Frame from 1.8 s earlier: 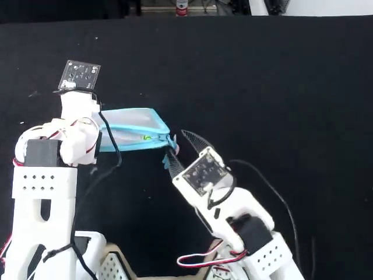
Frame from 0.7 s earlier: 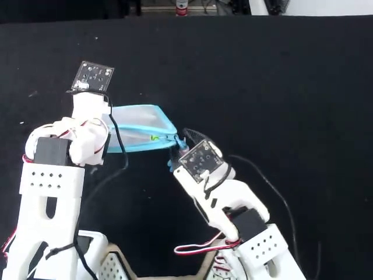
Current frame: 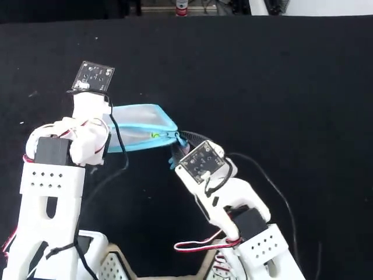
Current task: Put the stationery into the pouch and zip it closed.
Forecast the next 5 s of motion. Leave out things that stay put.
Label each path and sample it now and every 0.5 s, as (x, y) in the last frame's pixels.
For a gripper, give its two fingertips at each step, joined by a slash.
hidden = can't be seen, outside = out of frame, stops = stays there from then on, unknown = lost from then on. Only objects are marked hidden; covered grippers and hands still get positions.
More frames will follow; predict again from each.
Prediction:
translucent blue-edged zipper pouch: (138, 128) (139, 128) (142, 128) (133, 121) (122, 106) (122, 106) (124, 110) (124, 111) (112, 113) stops
green and black pen: (130, 138) (131, 138) (135, 136) (129, 123) (118, 109) (119, 109) (121, 111) hidden hidden hidden hidden
left gripper: (103, 131)/(105, 131) (104, 131)/(106, 131) (105, 129)/(108, 129) (95, 121)/(98, 121) (81, 114)/(84, 114) (84, 113)/(87, 114) (82, 114)/(101, 121) (55, 109)/(83, 98) (58, 110)/(87, 102) (60, 121)/(88, 114) (62, 133)/(89, 127)
right gripper: (173, 138)/(178, 131) (178, 138)/(183, 131) (181, 134)/(185, 127) (173, 116)/(176, 111) (160, 89)/(164, 86) (161, 90)/(165, 87) (163, 98)/(167, 94) (153, 128)/(156, 124) (133, 133)/(137, 128) stops

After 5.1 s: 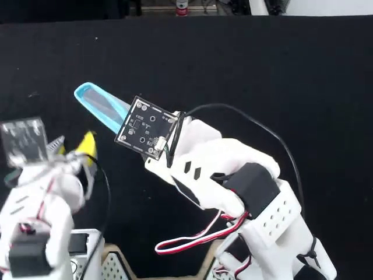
translucent blue-edged zipper pouch: (114, 114) (114, 113) (123, 104) (186, 122) (194, 131) (199, 139) (204, 149) (206, 150) (202, 147) (191, 141) (188, 138)
left gripper: (64, 136)/(90, 131) (112, 152)/(146, 166) (105, 132)/(139, 146) (90, 141)/(129, 146) (116, 136)/(150, 157) (137, 139)/(167, 164) (151, 139)/(179, 168) (159, 145)/(180, 168) (167, 157)/(172, 165) (158, 155)/(162, 160) (159, 152)/(164, 157)
right gripper: (136, 134)/(139, 129) (136, 133)/(139, 129) (135, 132)/(139, 127) (138, 127)/(141, 123) (142, 132)/(146, 127) (159, 137)/(162, 132) (168, 148)/(171, 143) (172, 152)/(175, 147) (177, 158)/(181, 154) (181, 163)/(184, 159) (183, 158)/(187, 154)

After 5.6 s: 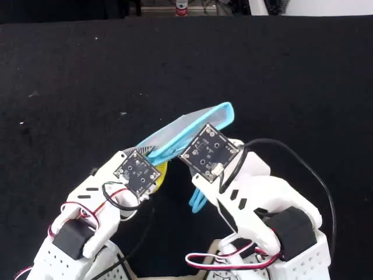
translucent blue-edged zipper pouch: (185, 134) (178, 129) (178, 129) (178, 128) (178, 129) (178, 130) (165, 116) (144, 92) (122, 68) (156, 72) (174, 140)
left gripper: (160, 148)/(166, 153) (154, 151)/(159, 156) (153, 152)/(158, 157) (153, 152)/(158, 157) (152, 153)/(157, 157) (152, 153)/(156, 158) (143, 138)/(147, 143) (129, 114)/(133, 117) (114, 89)/(118, 91) (144, 88)/(148, 90) (145, 106)/(171, 114)
right gripper: (185, 150)/(189, 146) (198, 135)/(202, 131) (220, 113)/(225, 111) (243, 92)/(247, 90) (246, 92)/(256, 89) (246, 98)/(261, 92) (245, 111)/(263, 105) (245, 130)/(262, 124) (245, 148)/(261, 143) (243, 153)/(257, 149) (244, 153)/(257, 149)

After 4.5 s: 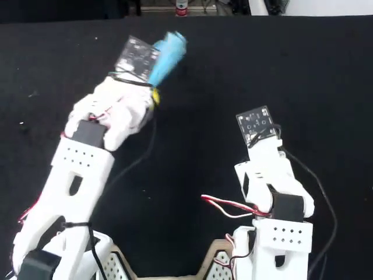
translucent blue-edged zipper pouch: (156, 72) (174, 140) stops
left gripper: (144, 88)/(148, 90) (145, 106)/(171, 114) (93, 138)/(104, 142) (90, 160)/(97, 163) (87, 175)/(93, 177) (87, 180)/(92, 181) (87, 184)/(91, 185) stops
right gripper: (243, 153)/(257, 149) (244, 153)/(257, 149) (235, 156)/(248, 152) (239, 158)/(249, 156) (240, 161)/(248, 160) (237, 168)/(244, 167) (234, 175)/(240, 174) (239, 175)/(244, 174) (244, 175)/(248, 175) stops

